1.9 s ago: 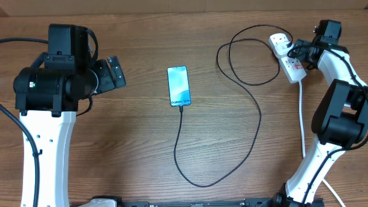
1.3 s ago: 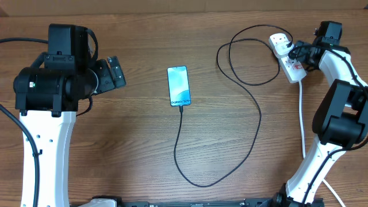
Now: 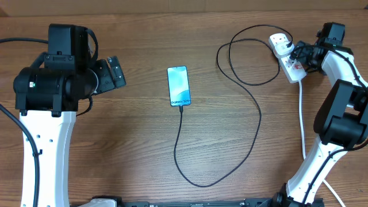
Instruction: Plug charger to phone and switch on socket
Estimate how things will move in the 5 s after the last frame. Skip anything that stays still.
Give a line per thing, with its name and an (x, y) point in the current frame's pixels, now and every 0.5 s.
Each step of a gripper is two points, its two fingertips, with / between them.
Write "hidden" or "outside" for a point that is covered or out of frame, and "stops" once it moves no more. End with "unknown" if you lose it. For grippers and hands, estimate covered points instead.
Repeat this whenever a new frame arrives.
robot's right gripper: (294, 55)/(317, 65) (293, 56)/(315, 66) (294, 55)/(317, 67) (298, 56)/(324, 70) (270, 92)/(299, 98) (257, 135)/(283, 143) (257, 136)/(283, 144) (248, 124)/(275, 124) (243, 124)/(269, 115) (246, 120)/(274, 106) (256, 117)/(286, 107)

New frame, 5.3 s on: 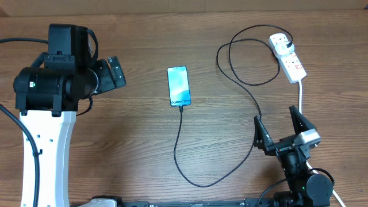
robot's left gripper: (84, 85)/(118, 74) (84, 85)/(118, 74) (84, 85)/(118, 74) (84, 85)/(118, 74) (84, 85)/(118, 74) (84, 85)/(118, 74) (84, 90)/(118, 78) (85, 107)/(119, 95) (99, 129)/(128, 119) (111, 124)/(138, 120) (112, 123)/(140, 123)
robot's right gripper: (258, 116)/(290, 107) (254, 117)/(286, 108) (255, 119)/(286, 113) stops

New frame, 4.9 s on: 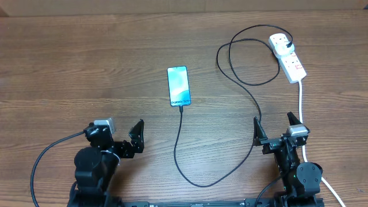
robot's left gripper: (112, 123)/(140, 122) (110, 122)/(138, 123) (113, 118)/(141, 122) (113, 118)/(141, 122) (108, 116)/(137, 119) (104, 119)/(132, 119) (105, 122)/(133, 122) (103, 121)/(134, 123) (103, 121)/(134, 123) (95, 123)/(126, 121) (95, 122)/(126, 121)

